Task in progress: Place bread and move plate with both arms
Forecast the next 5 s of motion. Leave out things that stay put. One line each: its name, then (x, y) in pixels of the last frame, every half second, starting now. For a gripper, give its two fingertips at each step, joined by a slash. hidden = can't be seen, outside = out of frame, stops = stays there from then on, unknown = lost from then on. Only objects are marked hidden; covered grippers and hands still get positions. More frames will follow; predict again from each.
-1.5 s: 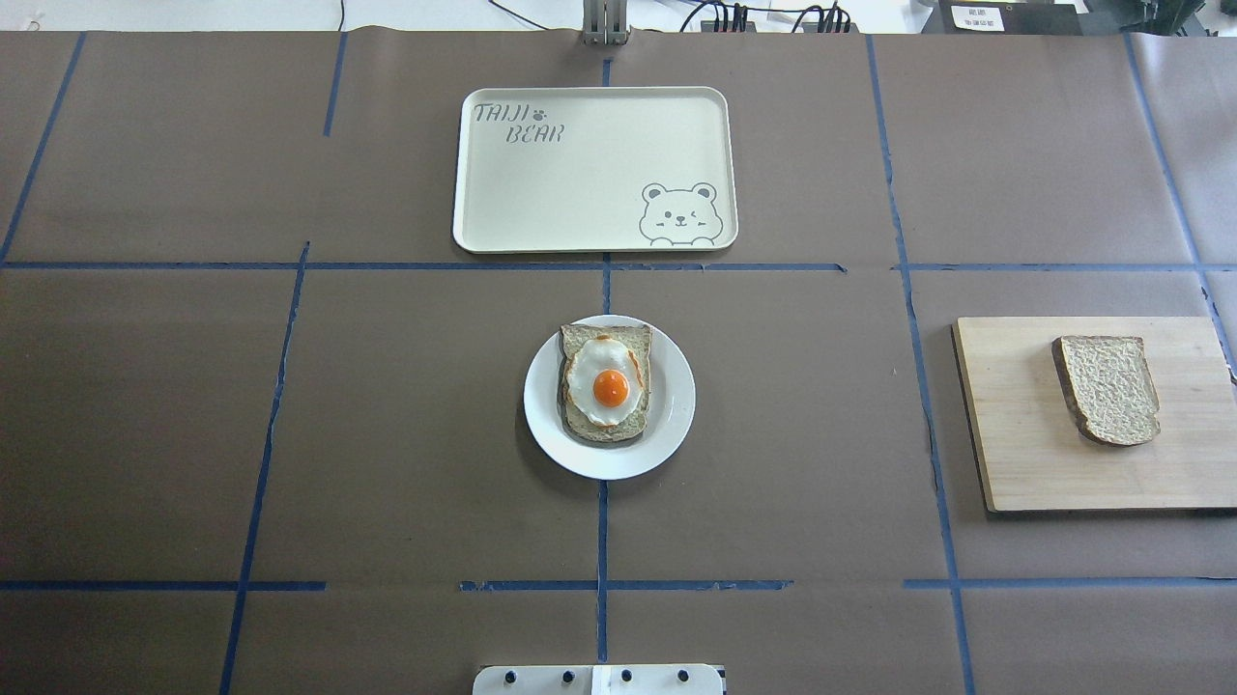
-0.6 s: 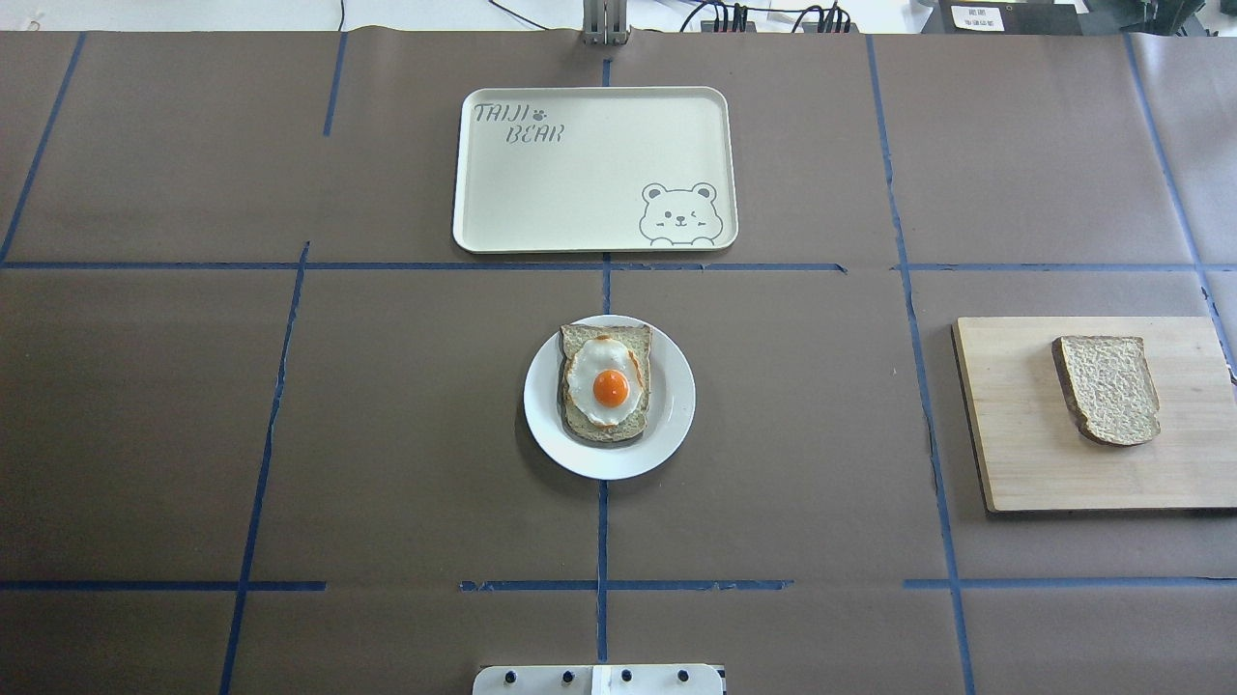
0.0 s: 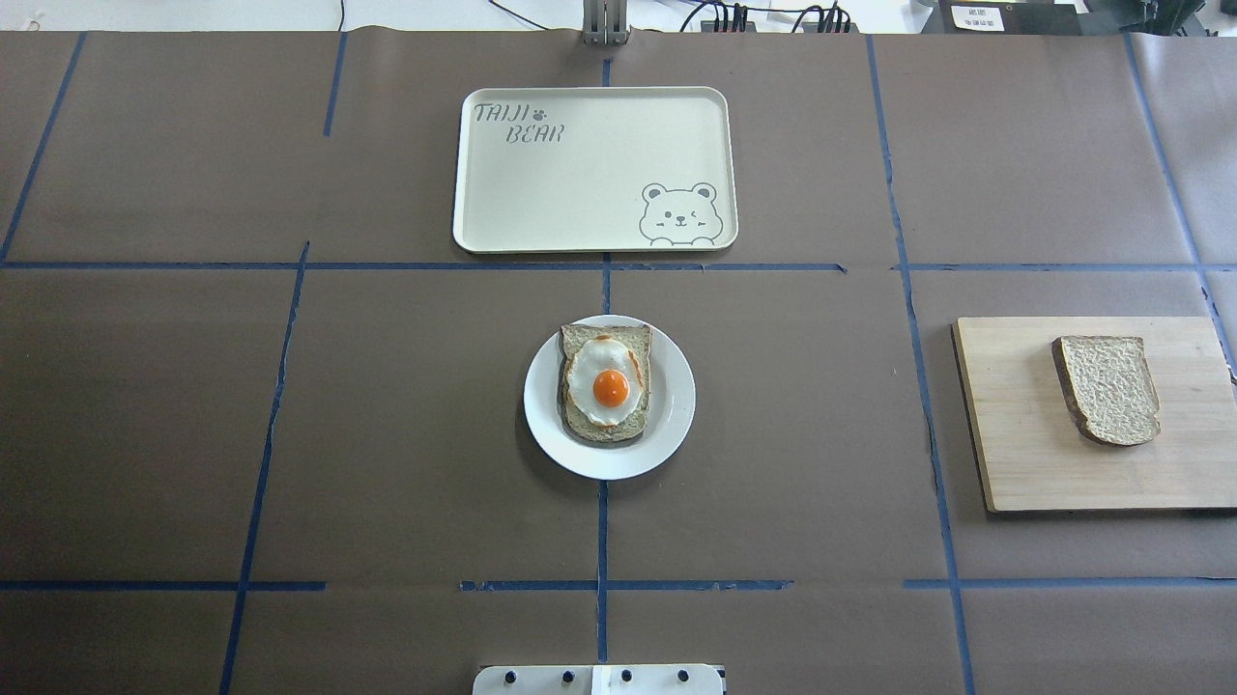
robot's right gripper: outside outside outside (1185, 311)/outside (1133, 365)/(1198, 371) (1114, 382)/(1169, 387) (1116, 388)/(1149, 391) (1126, 394)/(1150, 396) (1128, 395)/(1152, 397) (1133, 397)/(1156, 399) (1143, 395)/(1146, 396)

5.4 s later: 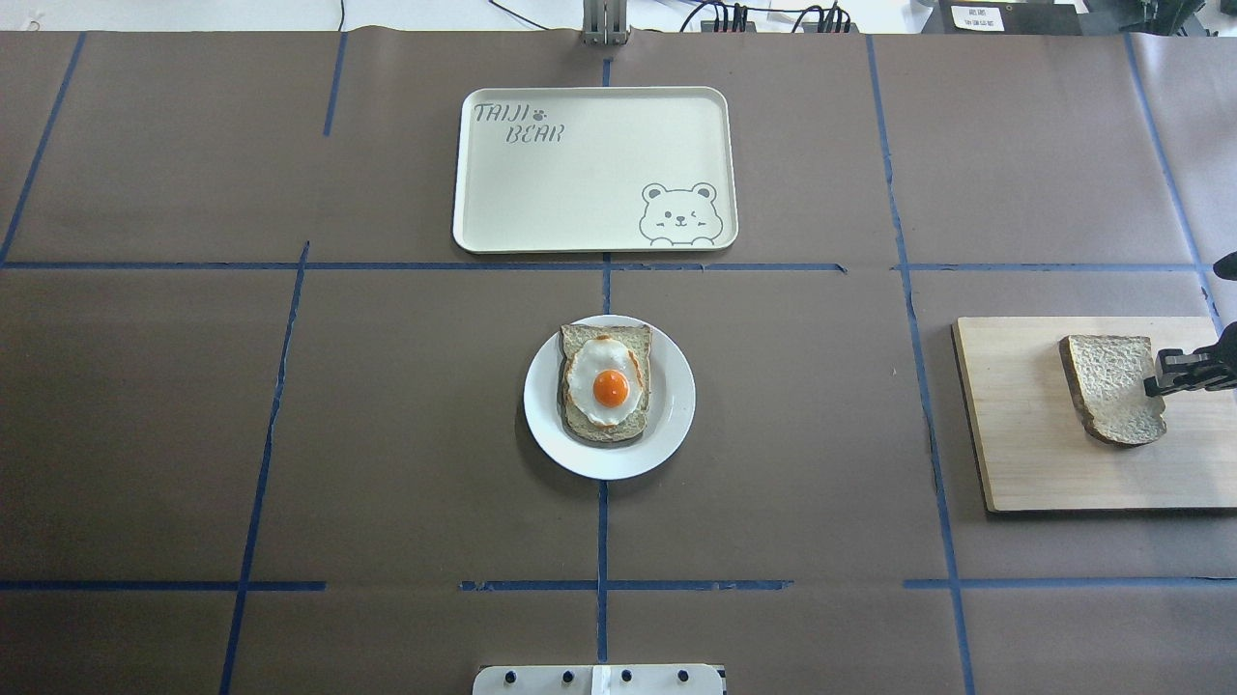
plain bread slice: (1113, 388) (1099, 353) (1040, 288) (852, 254) (721, 294) (631, 362) (607, 384) (607, 388) stops
robot's left gripper: outside outside outside outside outside outside outside outside outside outside (53, 232)/(118, 209)
robot's right gripper: (1140, 392)/(1143, 392) (1132, 357)/(1134, 357) (1095, 298)/(1097, 298) (885, 240)/(887, 241) (682, 315)/(684, 316) (640, 375)/(643, 376) (640, 398)/(642, 398) (636, 397)/(653, 400) (652, 332)/(709, 347) (776, 245)/(850, 252) (943, 215)/(1025, 204)

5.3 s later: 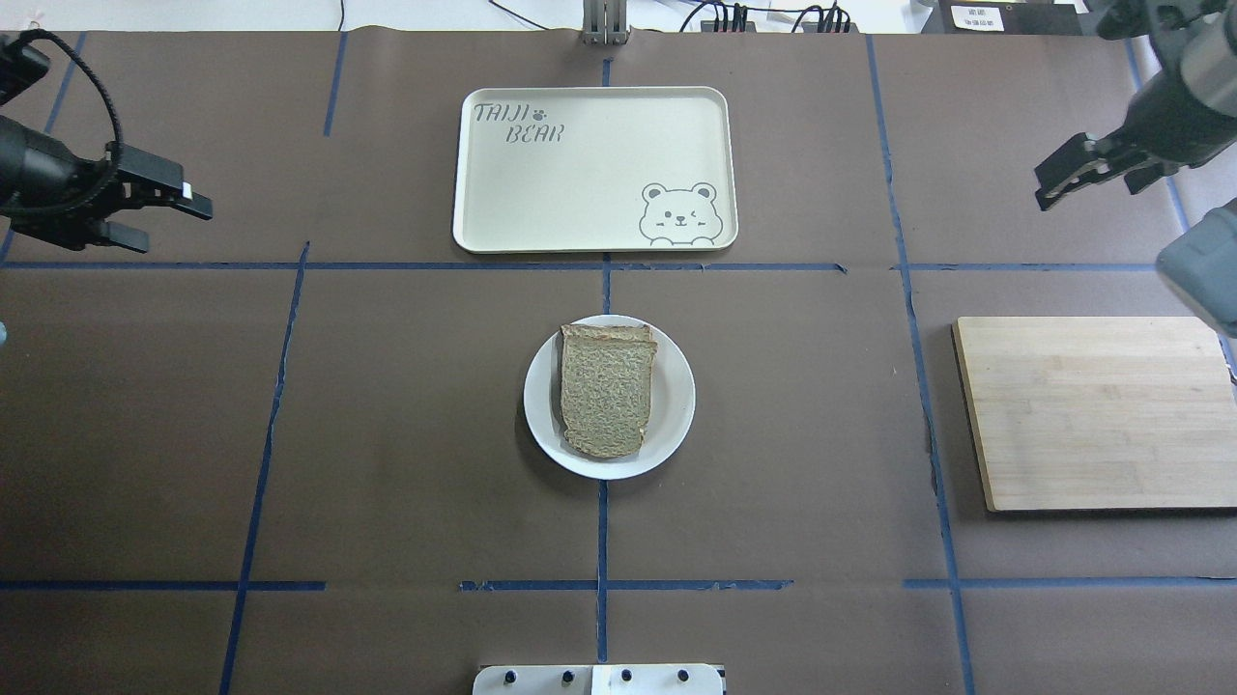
plain bread slice: (607, 396) (607, 396) (607, 396) (607, 396) (607, 396) (607, 396) (608, 393) (610, 370) (615, 317) (620, 264) (604, 188)
round white plate: (609, 398) (609, 398) (609, 398) (609, 398) (609, 398) (609, 398) (610, 396) (614, 377) (616, 327) (618, 277) (604, 203)
bread slice with fried egg: (605, 384) (605, 384) (605, 384) (605, 384) (605, 384) (605, 384) (605, 383) (606, 363) (607, 314) (609, 266) (591, 193)
robot's left gripper: (155, 247)/(212, 216) (310, 297)/(353, 252) (451, 388)/(486, 347) (504, 401)/(531, 373) (521, 407)/(541, 388) (538, 416)/(557, 399) (547, 415)/(561, 403) (557, 410)/(562, 406) (570, 384)/(572, 381) (568, 317)/(570, 314) (563, 216)/(564, 212)
robot's right gripper: (1041, 207)/(1122, 192) (1194, 207)/outside (1224, 239)/outside (1222, 235)/outside (1223, 239)/outside (1225, 243)/outside (1226, 246)/outside (1227, 247)/outside (1229, 249)/outside outside outside

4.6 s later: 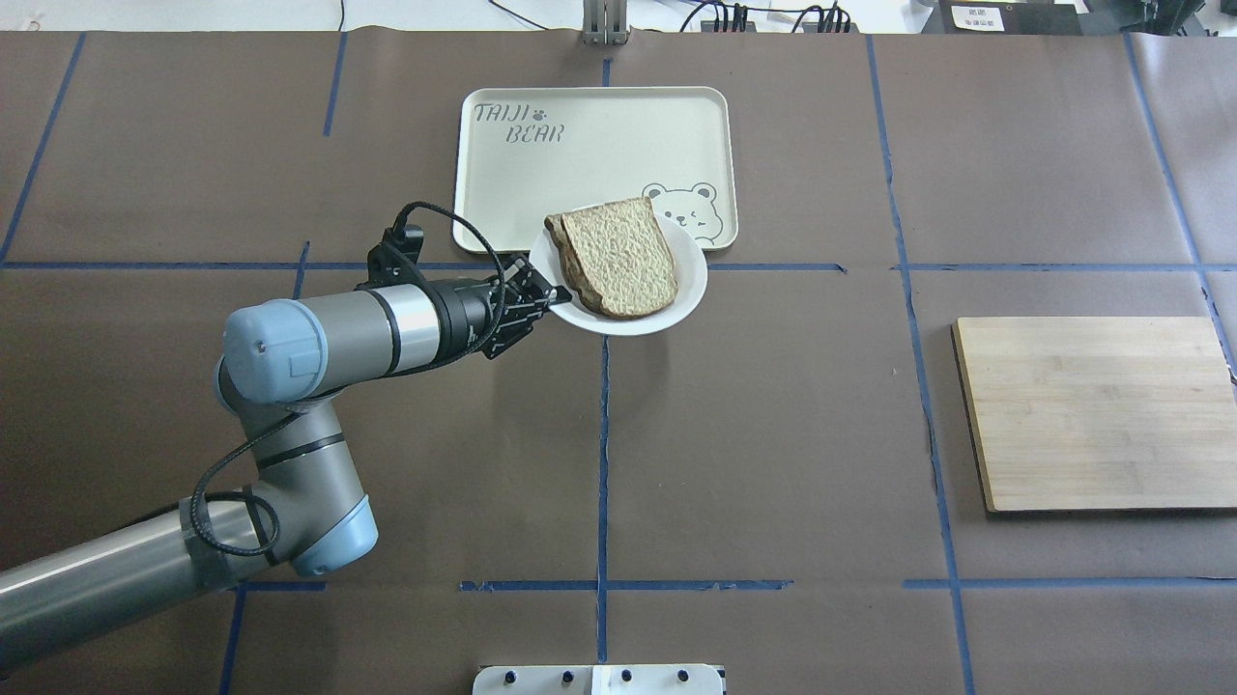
plain bread slice: (620, 257) (601, 177) (587, 127) (584, 138) stops
round white plate: (618, 270) (601, 191) (588, 142) (585, 151) stops
bread slice with fried egg: (609, 259) (588, 182) (573, 134) (571, 144) stops
robot's left gripper: (567, 301)/(569, 298) (561, 204)/(562, 200) (559, 179)/(560, 176) (556, 203)/(563, 182) (494, 234)/(521, 174) (368, 230)/(420, 181) (118, 208)/(202, 195) outside outside outside outside

